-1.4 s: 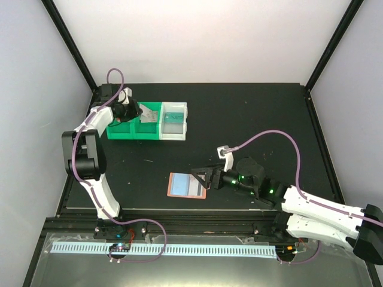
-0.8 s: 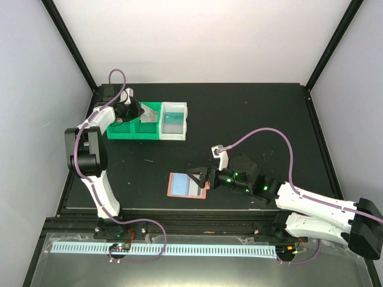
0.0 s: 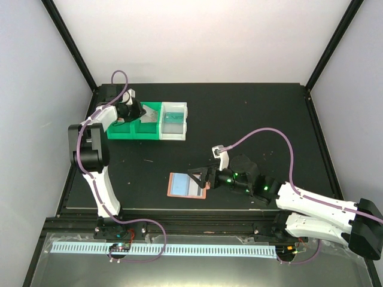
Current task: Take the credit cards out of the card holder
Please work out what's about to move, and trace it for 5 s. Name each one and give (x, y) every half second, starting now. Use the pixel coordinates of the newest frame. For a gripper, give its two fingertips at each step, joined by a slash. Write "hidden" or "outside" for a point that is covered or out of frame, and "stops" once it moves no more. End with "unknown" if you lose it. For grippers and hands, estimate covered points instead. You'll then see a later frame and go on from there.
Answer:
robot's left gripper: (145, 112)/(145, 112) (146, 111)/(146, 111) (146, 110)/(146, 109) (145, 111)/(147, 110) (142, 111)/(147, 108) (137, 112)/(149, 105) (130, 111)/(147, 102) (138, 133)/(154, 126) (157, 158)/(172, 156) (161, 180)/(175, 177) (165, 185)/(179, 181)
robot's right gripper: (188, 172)/(202, 168) (189, 172)/(203, 168) (189, 173)/(204, 168) (189, 173)/(205, 169) (189, 172)/(205, 168) (190, 174)/(206, 170) (193, 176)/(209, 172) (200, 181)/(207, 180) (198, 185)/(203, 185) stops

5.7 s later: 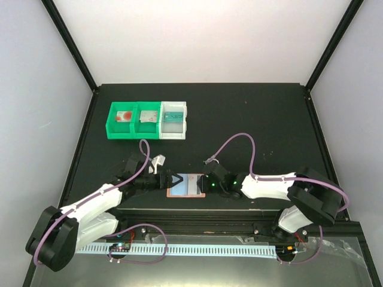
white floral card: (194, 185) (194, 185) (193, 184) (191, 183) (188, 182) (185, 181) (183, 184) stops
robot's left gripper: (170, 183)/(182, 179) (169, 185)/(183, 181) (169, 186)/(182, 182) (169, 186)/(182, 182) (169, 187)/(182, 183) (170, 184)/(183, 180) (170, 182)/(182, 178) (170, 182)/(178, 180) (175, 184)/(175, 184) (174, 187)/(174, 187) (174, 188)/(174, 188)
robot's right gripper: (198, 183)/(202, 183) (197, 183)/(202, 183) (195, 182)/(200, 182) (191, 180)/(197, 180) (186, 180)/(193, 180) (181, 182)/(188, 182) (182, 183)/(188, 183) (190, 177)/(194, 177) (187, 182)/(191, 182) (185, 183)/(190, 183) (186, 183)/(188, 183)

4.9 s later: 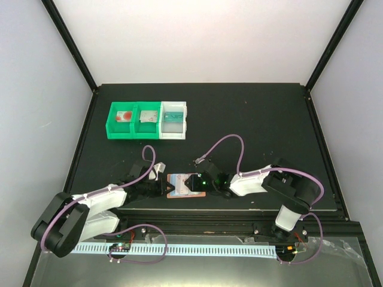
white floral card: (183, 184) (186, 184) (189, 181) (186, 173) (184, 167) (185, 170) (187, 175) (189, 181) (189, 180) (188, 165) (186, 151)
robot's left gripper: (174, 188)/(174, 188) (174, 188)/(174, 188) (171, 186)/(176, 185) (171, 179)/(179, 176) (176, 172)/(178, 171) (178, 171)/(178, 171) (181, 178)/(181, 178) (182, 185)/(182, 185) (181, 184)/(182, 185) (173, 167)/(174, 168) (173, 158)/(173, 156)
robot's right gripper: (185, 183)/(188, 183) (189, 182)/(189, 182) (192, 178)/(192, 178) (191, 173)/(191, 173) (189, 163)/(189, 163) (189, 165)/(190, 166) (197, 161)/(202, 158) (193, 172)/(199, 166) (190, 173)/(190, 173) (193, 157)/(193, 157) (195, 143)/(195, 143)

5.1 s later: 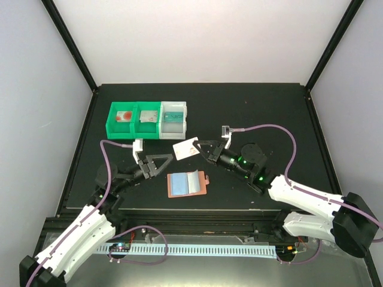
white floral card: (186, 149) (183, 149) (178, 143) (165, 134) (144, 122) (140, 114) (147, 108) (148, 110) (149, 112) (149, 113) (148, 115)
robot's left gripper: (172, 157)/(172, 155) (173, 153)/(173, 152) (173, 153)/(173, 153) (156, 137)/(156, 137) (134, 119)/(135, 119) (132, 112)/(132, 112) (141, 106)/(141, 106) (142, 108)/(143, 108) (145, 110)/(145, 110) (142, 112)/(145, 109) (136, 102)/(143, 98)
robot's right gripper: (194, 143)/(194, 143) (191, 143)/(191, 143) (196, 152)/(199, 154) (206, 166)/(216, 162) (206, 171)/(217, 165) (207, 173)/(217, 165) (201, 171)/(213, 164) (196, 168)/(208, 164) stops

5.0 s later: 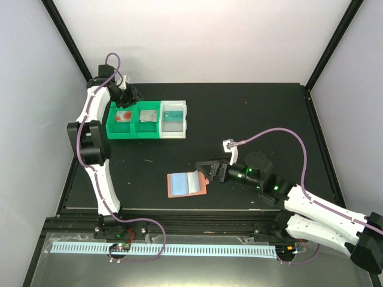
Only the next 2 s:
robot's left gripper: (136, 103)/(143, 99) (125, 107)/(142, 100) (132, 132)/(148, 129) (134, 142)/(149, 144) (132, 143)/(147, 145)
robot's right gripper: (196, 165)/(207, 161) (199, 162)/(214, 158) (207, 150)/(226, 149) (222, 136)/(243, 136) (231, 139)/(252, 138)

